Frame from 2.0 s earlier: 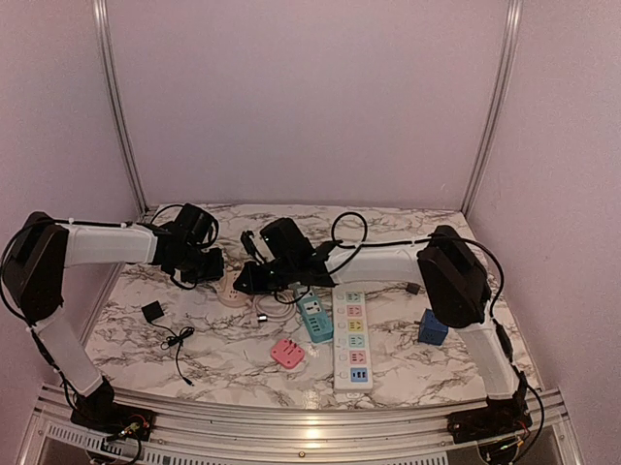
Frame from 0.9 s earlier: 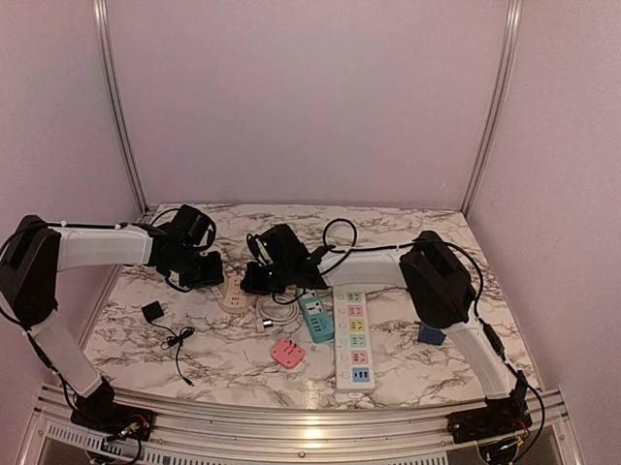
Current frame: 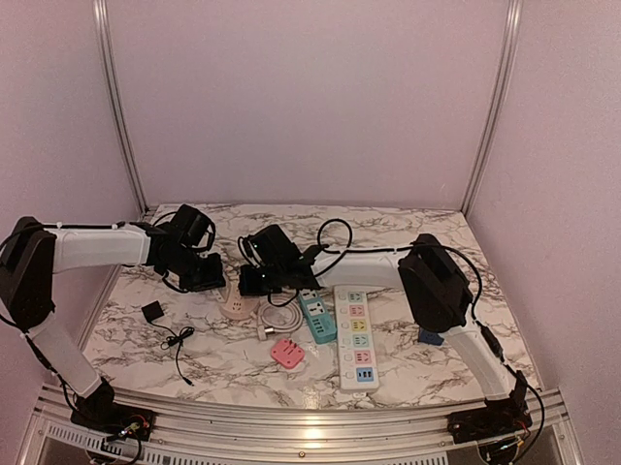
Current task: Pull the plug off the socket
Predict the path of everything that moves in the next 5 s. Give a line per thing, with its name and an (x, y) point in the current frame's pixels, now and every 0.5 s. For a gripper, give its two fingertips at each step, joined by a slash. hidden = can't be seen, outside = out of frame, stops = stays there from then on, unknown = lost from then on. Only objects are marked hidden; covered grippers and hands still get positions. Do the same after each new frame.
long white power strip with coloured outlets: (356, 335) (356, 335) (356, 335) (356, 335) (356, 335) (356, 335) (356, 335) (358, 335) (360, 335) (365, 334) (371, 333)
robot's right gripper: (240, 288)/(240, 288) (238, 295)/(247, 293) (239, 298)/(248, 295) (238, 299)/(249, 296) (239, 299)/(250, 295) (239, 297)/(251, 293) (239, 297)/(252, 292) (242, 296)/(256, 291) (241, 297)/(261, 290) (242, 301)/(265, 294) (241, 301)/(265, 294)

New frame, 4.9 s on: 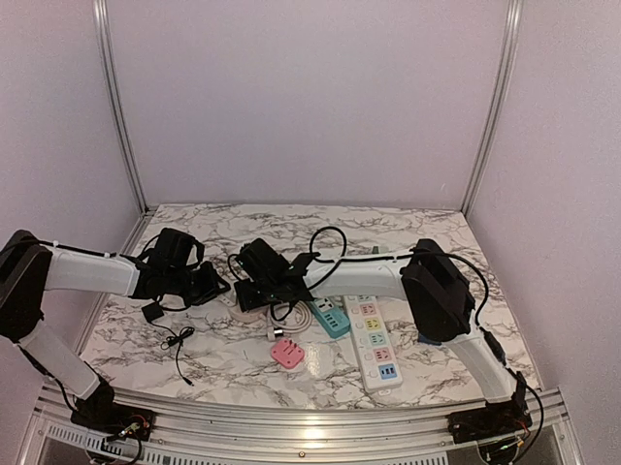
white plug adapter: (225, 294) (225, 294) (221, 267) hidden (195, 277) (198, 280) stops
robot's left gripper: (226, 289)/(230, 286) (225, 289)/(229, 285) (234, 252)/(236, 249) (205, 248)/(209, 245) (191, 271)/(197, 271) (191, 274)/(207, 276) (192, 270)/(216, 272) (183, 249)/(219, 245) (148, 249)/(182, 241) (123, 254)/(157, 247) (122, 261)/(155, 258)
robot's right gripper: (241, 301)/(265, 294) (242, 300)/(265, 294) (246, 298)/(269, 293) (257, 293)/(283, 287) (291, 244)/(324, 240) (339, 236)/(374, 234) (356, 243)/(393, 241) (403, 232)/(442, 234) (470, 258)/(505, 267) (458, 265)/(492, 268) (454, 268)/(488, 268)

